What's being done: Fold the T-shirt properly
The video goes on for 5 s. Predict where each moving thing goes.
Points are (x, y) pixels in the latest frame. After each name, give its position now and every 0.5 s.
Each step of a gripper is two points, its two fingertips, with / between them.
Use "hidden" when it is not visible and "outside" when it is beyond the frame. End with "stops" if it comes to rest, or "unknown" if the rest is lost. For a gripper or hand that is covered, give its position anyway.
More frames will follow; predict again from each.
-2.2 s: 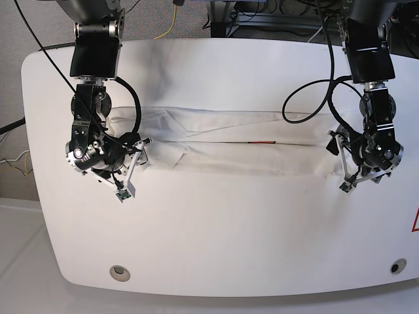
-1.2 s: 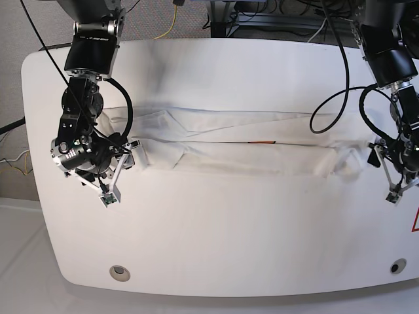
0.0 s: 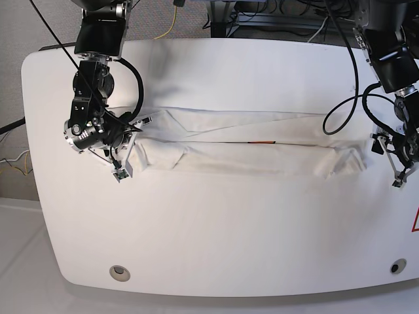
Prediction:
white T-shirt: (234, 142) (234, 142) (234, 142) (238, 145) (244, 151) (245, 152) (245, 152) (245, 152) (245, 153) (243, 153) (240, 154)
robot's left gripper: (401, 156)/(377, 147) (385, 152)/(362, 145) (382, 151)/(361, 146) (378, 153)/(357, 149) (377, 146)/(357, 143) (392, 147)/(371, 144) (396, 140)/(375, 137) (378, 135)/(358, 133) (365, 140)/(346, 139) (354, 144)/(336, 142) (341, 140)/(337, 139)
robot's right gripper: (130, 141)/(130, 141) (130, 147)/(130, 148) (143, 144)/(143, 144) (153, 140)/(153, 140) (162, 147)/(161, 147) stops

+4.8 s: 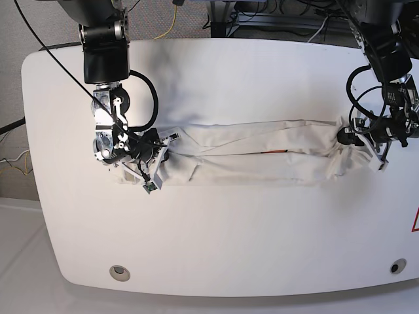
white T-shirt: (242, 154) (237, 154) (235, 156) (231, 158) (224, 158) (220, 158) (216, 157) (214, 156) stops
robot's left gripper: (348, 142)/(339, 141) (333, 141)/(330, 141) (333, 155)/(330, 155) (328, 175)/(325, 175) (298, 187)/(296, 186) (263, 182)/(261, 181) (255, 167)/(250, 165) (242, 161)/(232, 156) (245, 164)/(229, 155) (253, 190)/(240, 181) (290, 197)/(278, 196)

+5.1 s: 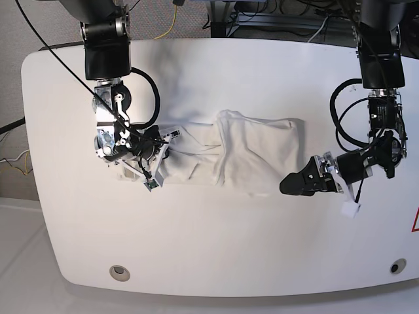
white T-shirt: (213, 154) (213, 154) (213, 154) (213, 154) (212, 154) (212, 154) (210, 150) (206, 146) stops
robot's left gripper: (296, 196)/(284, 194) (295, 171)/(281, 169) (275, 170)/(273, 169) (268, 169)/(266, 169) (256, 152)/(254, 151) (257, 145)/(255, 144) stops
robot's right gripper: (164, 147)/(164, 147) (164, 147)/(164, 147) (164, 146)/(164, 147) (164, 146)/(164, 146) (164, 146)/(164, 146) (164, 145)/(164, 145) (162, 142)/(162, 142) (155, 153)/(141, 158) (124, 160)/(97, 162) (88, 148)/(67, 139) (101, 139)/(82, 130)

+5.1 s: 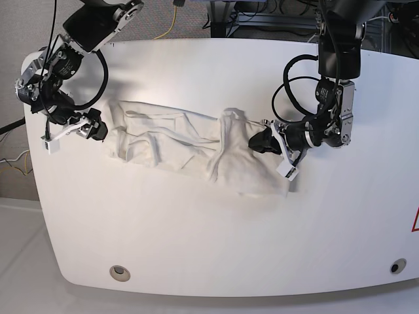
white T-shirt: (204, 146) (204, 146) (204, 146) (204, 146) (205, 147) (206, 148) (213, 152) (223, 154) (233, 155) (240, 156) (246, 158)
robot's right gripper: (103, 137)/(84, 128) (109, 130)/(91, 121) (120, 129)/(102, 120) (132, 140)/(114, 132) (137, 144)/(119, 136) (129, 139)/(127, 139) (137, 152)/(135, 152) (167, 159)/(165, 159) (199, 163)/(197, 163) (211, 170)/(209, 171) (235, 182)/(233, 182)

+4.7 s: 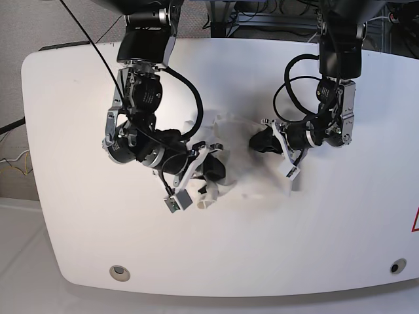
white T-shirt: (243, 157) (249, 158) (254, 159) (258, 160) (261, 160) (279, 162) stops
robot's left gripper: (257, 144)/(255, 143) (257, 144)/(255, 143) (257, 144)/(255, 143) (257, 144)/(256, 143) (262, 146)/(257, 143) (292, 152)/(278, 145) (290, 152)/(276, 144) (282, 152)/(268, 145) (285, 155)/(272, 148) (313, 169)/(298, 162) (334, 164)/(319, 159)
robot's right gripper: (219, 173)/(216, 173) (248, 187)/(246, 188) (282, 183)/(279, 183) (281, 180)/(279, 181) stops

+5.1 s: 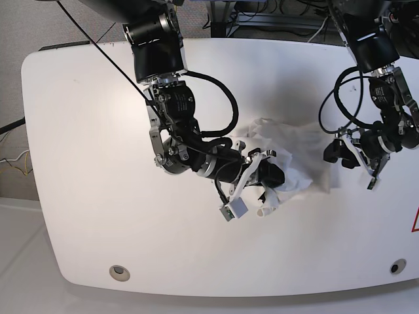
robot's left gripper: (340, 166)/(325, 161) (347, 167)/(332, 162) (348, 167)/(333, 161) (348, 167)/(332, 161) (342, 167)/(327, 161) (324, 178)/(309, 171) (296, 187)/(292, 185) (288, 168)/(287, 168) (288, 149)/(287, 149) (294, 145)/(293, 145) (298, 149)/(297, 149)
robot's right gripper: (280, 180)/(278, 181) (299, 174)/(297, 175) (306, 170)/(285, 179) (310, 169)/(281, 182) (304, 173)/(278, 182) (292, 183)/(290, 184) (290, 182)/(288, 183) (288, 194)/(287, 194) (282, 191)/(280, 192) (281, 194)/(279, 194) (277, 190)/(275, 191)

